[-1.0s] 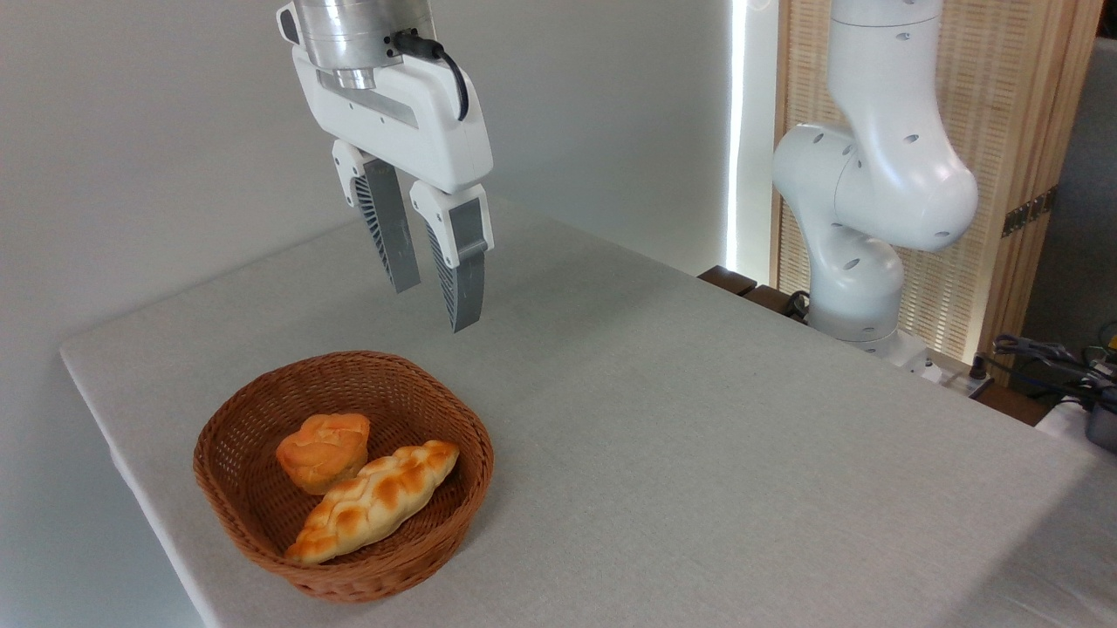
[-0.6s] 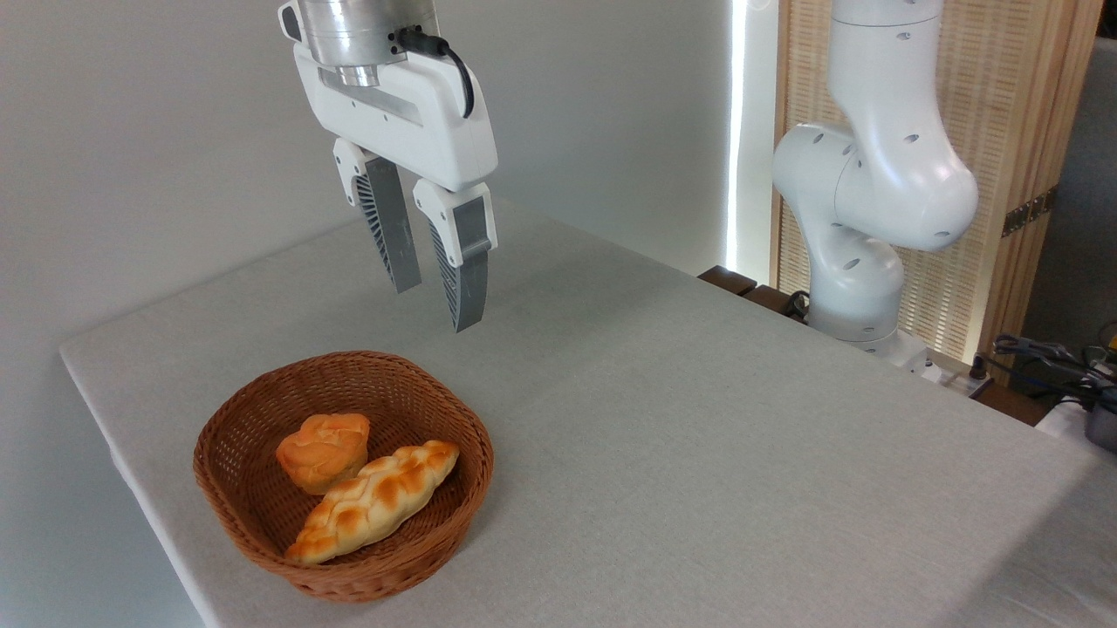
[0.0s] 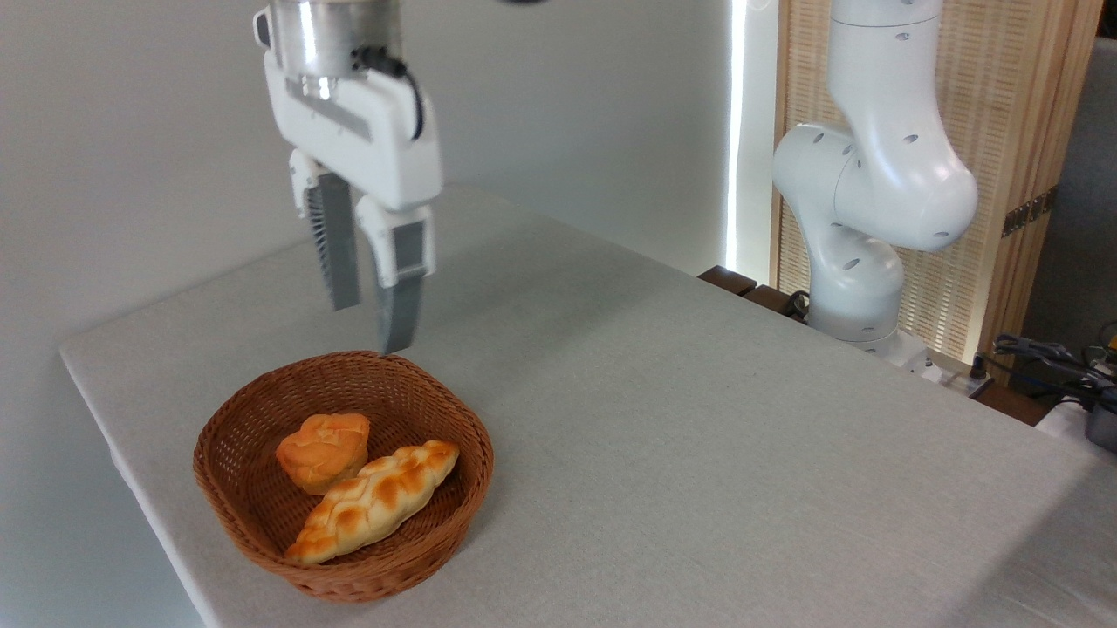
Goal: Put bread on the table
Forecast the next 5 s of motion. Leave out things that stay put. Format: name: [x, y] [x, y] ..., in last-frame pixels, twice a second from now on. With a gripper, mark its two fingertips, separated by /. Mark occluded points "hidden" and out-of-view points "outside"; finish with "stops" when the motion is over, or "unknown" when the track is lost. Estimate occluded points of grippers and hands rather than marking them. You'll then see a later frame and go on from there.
round golden bread bun: [323, 454] [323, 454] [323, 454] [323, 454] [323, 455] [323, 455] [302, 431] [426, 333] [460, 344] [494, 355] [513, 358]
robot gripper: [346, 307]/[396, 351] [321, 370]/[349, 419] [323, 417]/[333, 467] [328, 429]/[337, 478] [330, 445]/[333, 466] [330, 448]/[333, 462] [305, 420]/[312, 434] [426, 324]/[440, 337] [461, 340]/[473, 353] [497, 356]/[505, 370] [501, 340]/[515, 368]

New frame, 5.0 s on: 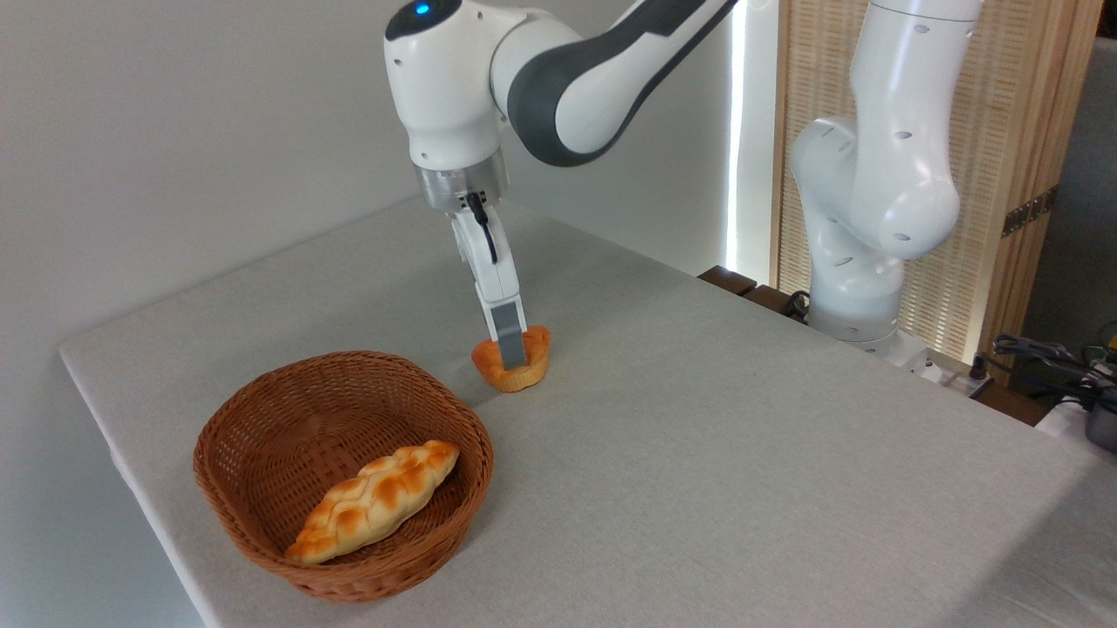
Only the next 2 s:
robot gripper: [501, 340]/[515, 368] [445, 285]/[479, 331] [397, 284]/[449, 326] [388, 295]/[445, 330] [397, 292]/[458, 328]

